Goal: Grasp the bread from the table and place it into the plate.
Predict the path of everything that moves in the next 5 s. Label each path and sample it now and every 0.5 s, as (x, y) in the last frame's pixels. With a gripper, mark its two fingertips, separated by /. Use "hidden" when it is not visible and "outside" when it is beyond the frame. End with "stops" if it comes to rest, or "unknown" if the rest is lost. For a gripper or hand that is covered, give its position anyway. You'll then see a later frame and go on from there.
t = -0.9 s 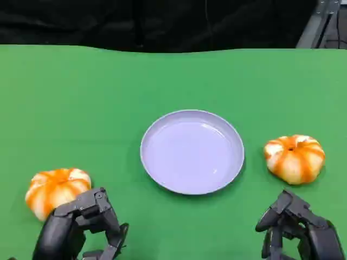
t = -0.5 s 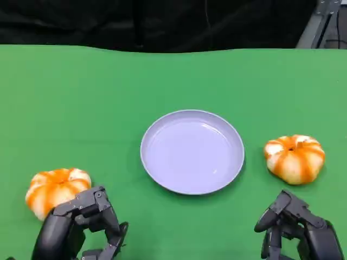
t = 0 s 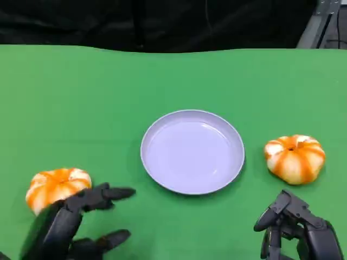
orange and white bread bun: (58, 193) (58, 193) (58, 193) (59, 191) (63, 177) (71, 155) (111, 132) (154, 135) (191, 157) (197, 162) (197, 162)
left gripper: (130, 233)/(135, 192) (93, 221)/(96, 162) (84, 211)/(91, 162) (83, 202)/(95, 170) (84, 191)/(98, 173) (87, 178)/(103, 167) (126, 161)/(143, 149) (173, 154)/(186, 140) (196, 160)/(216, 118) (195, 160)/(207, 103) (167, 168)/(172, 125)

